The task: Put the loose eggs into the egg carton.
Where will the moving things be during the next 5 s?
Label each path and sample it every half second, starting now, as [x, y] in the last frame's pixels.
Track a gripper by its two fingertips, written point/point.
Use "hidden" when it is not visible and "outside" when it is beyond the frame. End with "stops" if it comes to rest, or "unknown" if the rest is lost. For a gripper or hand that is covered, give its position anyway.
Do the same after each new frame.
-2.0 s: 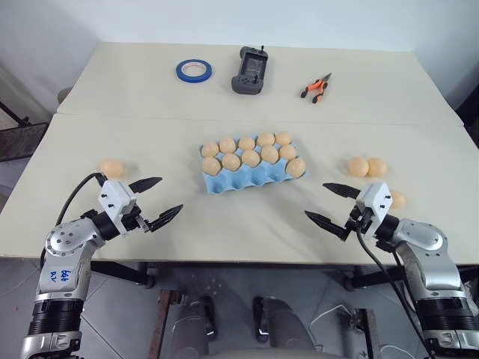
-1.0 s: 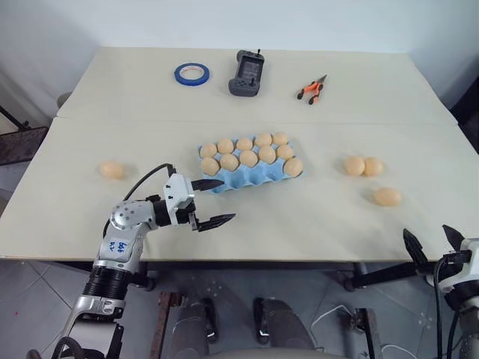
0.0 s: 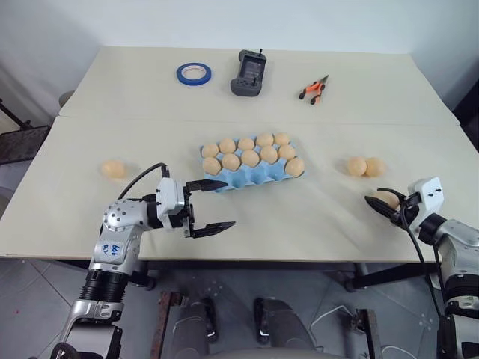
brown egg: [386, 199] [332, 184] [277, 169] [280, 172] [277, 170] [276, 170] [276, 170] [274, 170] [277, 171] stops
brown egg: [375, 167] [376, 167] [377, 168] [380, 169] [375, 167] [375, 166] [370, 167] [335, 146] [257, 170] [260, 174] [260, 173]
brown egg: [357, 166] [358, 166] [358, 166] [362, 168] [357, 166] [357, 165] [337, 159] [329, 147] [341, 152] hidden [321, 165]
left gripper: [228, 184]/[236, 222] [204, 182]/[218, 215] [180, 181]/[200, 208] [190, 181]/[208, 209] [212, 180]/[225, 212] [213, 182]/[227, 215] [207, 182]/[222, 212] [190, 180]/[208, 209] [175, 182]/[195, 208] [176, 182]/[196, 208] [183, 178]/[202, 206]
right gripper: [377, 189]/[364, 196] [329, 167]/[313, 182] [281, 145]/[261, 168] [367, 173]/[338, 190] [411, 195]/[378, 205] [398, 160]/[367, 171] [374, 159]/[355, 168] [339, 137]/[324, 148] [260, 159]/[248, 173] [289, 152]/[270, 178] [375, 194]/[347, 213]

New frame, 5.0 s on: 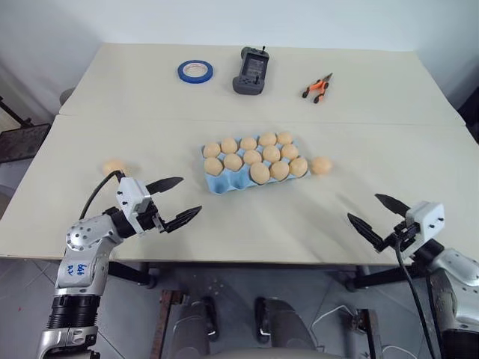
brown egg: [321, 165] [313, 168] [316, 169] [310, 170] [252, 166] [240, 176] [235, 177] [240, 177] stops
brown egg: [115, 168] [112, 170] [112, 170] [110, 170] [108, 171] [108, 171] [107, 172] [113, 169] [115, 169] [170, 165] [219, 178]
left gripper: [183, 178]/[202, 206] [195, 177]/[212, 206] [195, 181]/[211, 209] [190, 187]/[207, 216] [176, 191]/[196, 218] [155, 189]/[180, 211] [65, 195]/[104, 194] [82, 172]/[117, 168] [103, 164]/[134, 162] [163, 157]/[185, 166] [212, 167]/[225, 188]
right gripper: [375, 194]/[347, 213] [369, 170]/[342, 188] [324, 158]/[307, 177] [310, 159]/[298, 174] [254, 154]/[242, 172] [258, 159]/[246, 188] [304, 187]/[294, 218] [317, 187]/[305, 219] [310, 189]/[297, 221] stops

